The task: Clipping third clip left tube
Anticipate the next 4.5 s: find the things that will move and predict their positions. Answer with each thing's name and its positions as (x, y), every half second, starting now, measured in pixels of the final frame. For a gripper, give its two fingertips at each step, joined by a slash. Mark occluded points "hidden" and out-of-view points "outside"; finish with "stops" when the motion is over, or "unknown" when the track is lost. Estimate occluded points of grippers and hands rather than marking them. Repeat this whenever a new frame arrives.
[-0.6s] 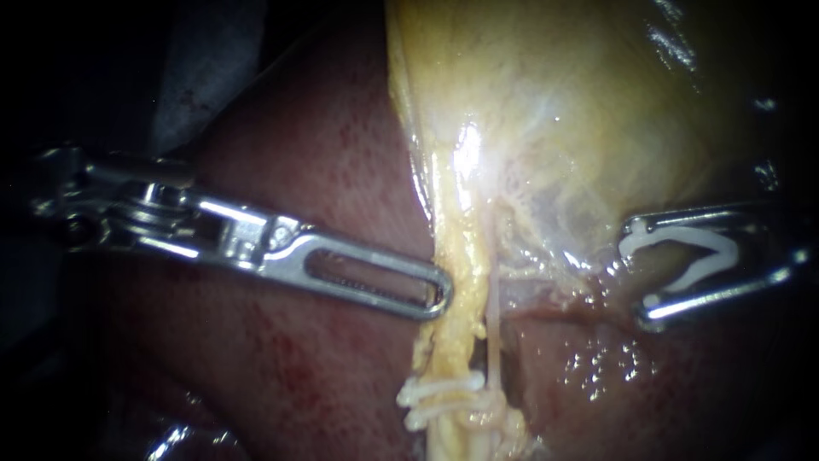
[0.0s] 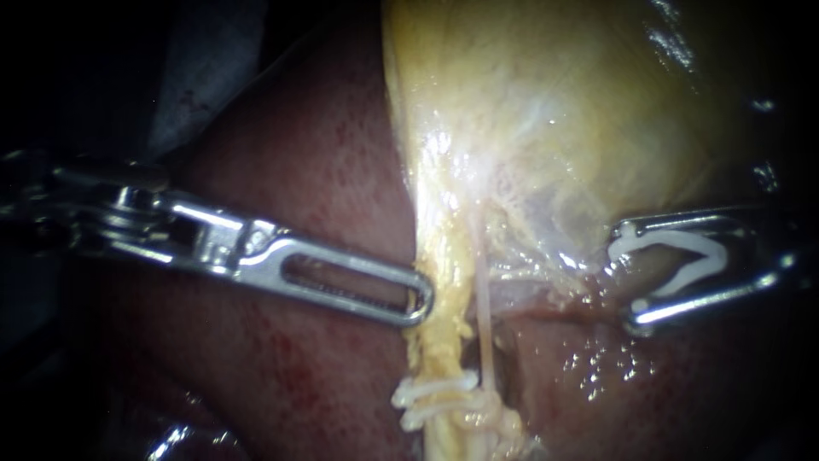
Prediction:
white surgical clip: (669, 268) (602, 301) (534, 335) (478, 360) (464, 350) (433, 361) (409, 368) (402, 363) (403, 357) (402, 350)
yellow tissue tube with attached clips: (443, 315) (430, 314) (417, 312) (407, 311) (409, 311) (410, 313) (410, 314) (412, 314) stops
left gripper: (433, 300)/(427, 305) (416, 297)/(411, 302) (399, 295)/(394, 300) (386, 294)/(381, 299) (388, 296)/(383, 301) (392, 298)/(387, 303) (396, 299)/(391, 304) stops
right gripper: (617, 232)/(631, 320) (552, 266)/(559, 355) (487, 299)/(487, 390) (435, 323)/(428, 413) (427, 312)/(413, 397) (397, 323)/(383, 408) (374, 334)/(363, 418) (368, 336)/(354, 410) (367, 336)/(355, 397) (363, 338)/(354, 382)

